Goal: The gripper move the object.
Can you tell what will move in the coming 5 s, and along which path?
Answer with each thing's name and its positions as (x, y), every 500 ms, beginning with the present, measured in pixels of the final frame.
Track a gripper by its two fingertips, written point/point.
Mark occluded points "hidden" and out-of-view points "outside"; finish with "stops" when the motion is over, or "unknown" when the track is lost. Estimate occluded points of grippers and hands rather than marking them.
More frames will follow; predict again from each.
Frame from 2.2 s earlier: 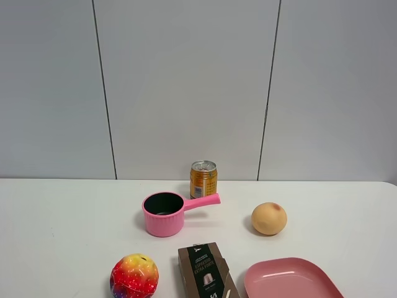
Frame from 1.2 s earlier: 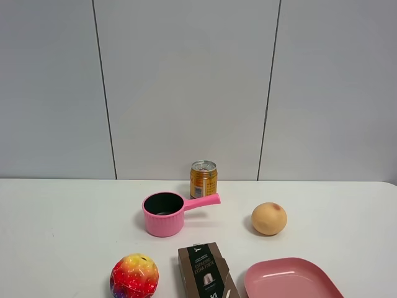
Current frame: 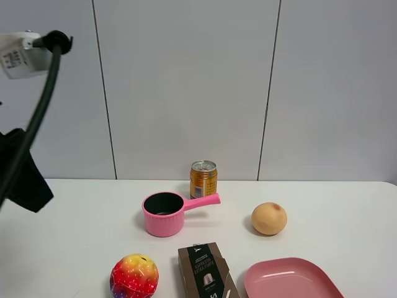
multicolored ball: (134, 278) (134, 278) (134, 278) (134, 278) (134, 278) (134, 278) (134, 278) (134, 278) (134, 278) (133, 278) (139, 233)
black robot gripper: (46, 204)/(22, 137) (83, 245)/(74, 189) (113, 260)/(110, 214) (129, 266)/(129, 219) (146, 274)/(148, 229) (154, 278)/(158, 236) (152, 286)/(157, 243) (152, 292)/(159, 252) (154, 297)/(161, 261) (151, 296)/(158, 262) (157, 251)/(161, 217)

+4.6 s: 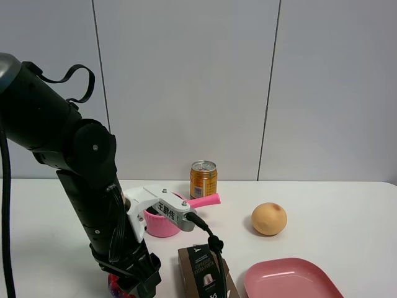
multicolored ball: (132, 278) (142, 216) (163, 162) (165, 162) (164, 172) (162, 179) (162, 181) (161, 185) (160, 189) (160, 194) (159, 200)
black robot gripper: (150, 296)/(157, 262) (160, 234)/(163, 200) (181, 177)/(179, 148) (182, 176)/(180, 150) (179, 186)/(178, 162) (177, 193)/(176, 171) (177, 195)/(176, 174) (176, 198)/(175, 177) (176, 201)/(174, 181) (175, 204)/(174, 184) (174, 206)/(174, 186)

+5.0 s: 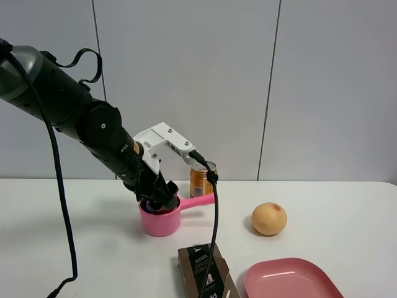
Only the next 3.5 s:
black robot gripper: (174, 206)/(174, 186) (160, 170)/(158, 142) (105, 120)/(94, 80) outside outside outside outside outside

